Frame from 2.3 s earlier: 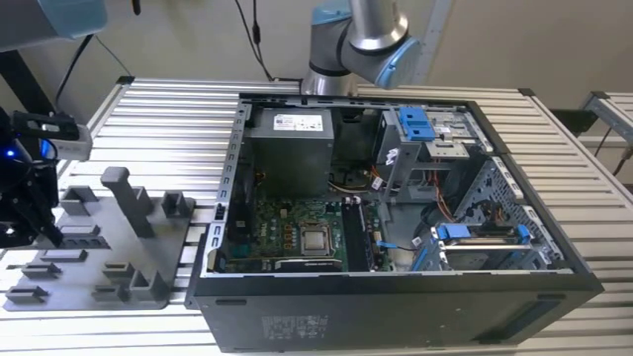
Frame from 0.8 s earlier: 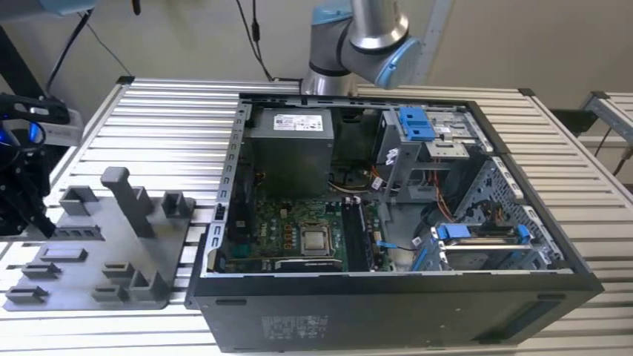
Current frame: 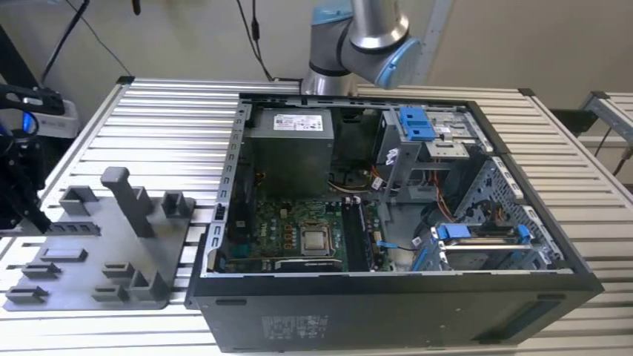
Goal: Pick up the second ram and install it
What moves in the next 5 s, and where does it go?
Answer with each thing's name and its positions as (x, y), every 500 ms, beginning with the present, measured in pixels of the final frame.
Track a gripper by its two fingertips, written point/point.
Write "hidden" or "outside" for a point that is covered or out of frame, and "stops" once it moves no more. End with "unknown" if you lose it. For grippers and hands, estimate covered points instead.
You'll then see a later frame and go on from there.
RAM stick: (43, 228) (38, 224) (33, 219) (28, 214) (23, 208) (18, 203) (9, 192) (0, 181) (0, 170) (0, 163) (0, 163)
gripper: (43, 232)/(41, 235) (39, 228)/(37, 230) (34, 223)/(32, 226) (29, 218)/(27, 221) (24, 213)/(22, 216) (18, 207)/(16, 210) (10, 199)/(7, 202) outside outside outside outside

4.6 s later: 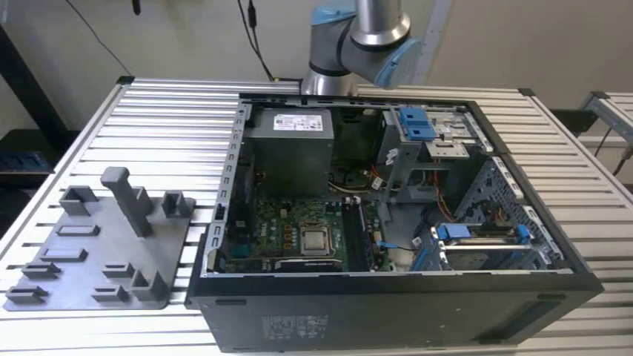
RAM stick: (0, 162) (0, 163) (6, 162) (21, 161) (36, 159) (50, 156) (60, 156) (64, 156) (67, 156) (73, 156) (80, 156)
gripper: outside outside outside (16, 166)/(14, 169) (38, 166)/(35, 169) (51, 158)/(49, 161) (60, 157)/(58, 160) (69, 157)/(67, 160) (69, 157)/(68, 160) (75, 157)/(73, 160) (81, 157)/(79, 160)

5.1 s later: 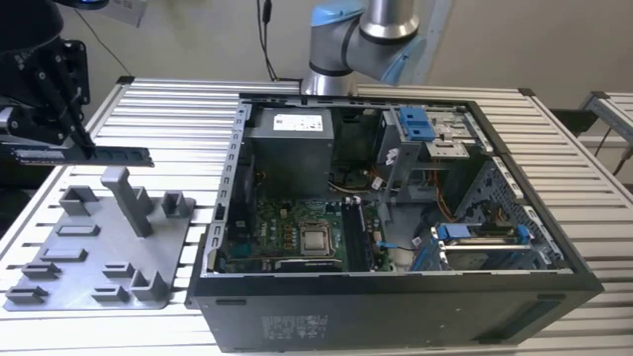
RAM stick: (81, 156) (89, 157) (96, 158) (105, 158) (114, 159) (122, 159) (131, 159) (140, 160) (150, 162) (160, 163) (170, 164)
gripper: (82, 157)/(81, 160) (91, 157)/(89, 160) (98, 158)/(96, 161) (106, 159)/(105, 162) (116, 159)/(115, 162) (125, 160)/(124, 163) (134, 160)/(133, 163) (143, 161)/(142, 164) (153, 162)/(152, 165) (163, 164)/(162, 167) (175, 165)/(174, 168)

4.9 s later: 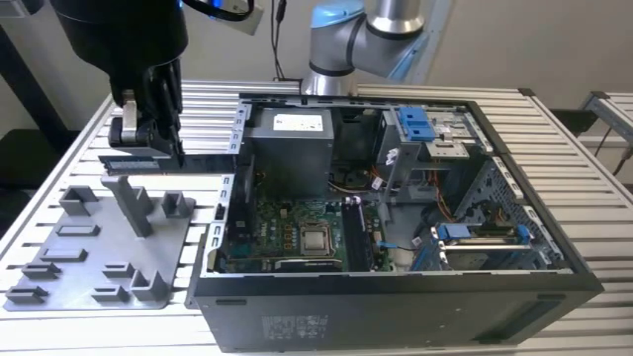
RAM stick: (168, 164) (178, 166) (189, 167) (200, 169) (211, 170) (222, 171) (235, 172) (251, 173) (267, 174) (284, 175) (300, 175)
gripper: (172, 165)/(172, 168) (183, 166)/(182, 169) (193, 167)/(193, 170) (202, 169)/(202, 172) (209, 170)/(209, 173) (223, 171)/(223, 174) (236, 171)/(237, 174) (252, 172)/(252, 175) (269, 172)/(269, 175) (285, 172)/(286, 175) (301, 172)/(301, 175)

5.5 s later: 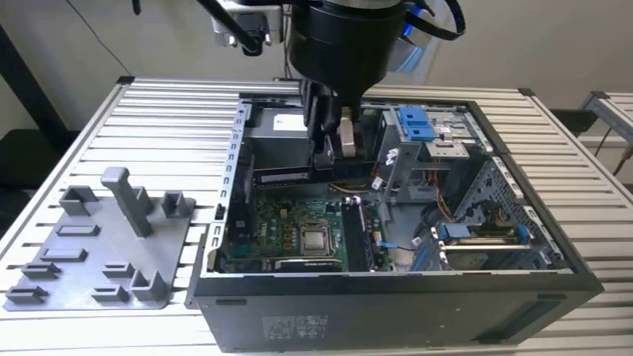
RAM stick: (315, 175) (330, 176) (345, 176) (360, 177) (365, 178) (371, 179) (376, 180) (378, 179) stops
gripper: (316, 172)/(317, 176) (332, 173)/(333, 176) (348, 173)/(349, 176) (361, 173)/(363, 176) (371, 174)/(373, 177) (377, 176)/(378, 179) (379, 177)/(380, 180) (379, 177)/(380, 180) (380, 176)/(381, 179) stops

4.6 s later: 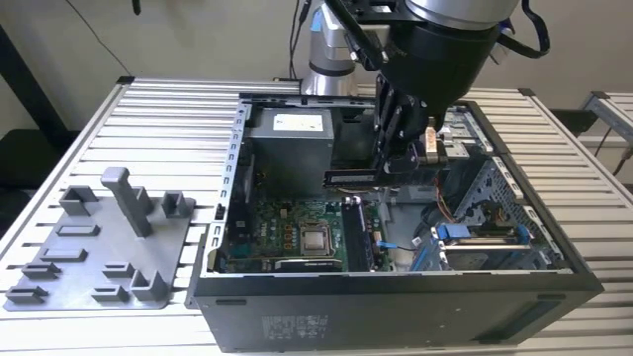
RAM stick: (380, 178) (381, 177) (381, 176) (381, 172) (381, 166) (380, 161) (380, 155) (380, 148) (379, 143) (379, 140) (379, 137)
gripper: (382, 175)/(383, 177) (383, 175)/(384, 178) (383, 174)/(384, 177) (382, 170)/(383, 173) (380, 163)/(381, 166) (379, 156)/(380, 159) (379, 151)/(380, 153) (379, 146)/(380, 149) (380, 142)/(380, 144) (379, 138)/(380, 140) (378, 133)/(379, 136)

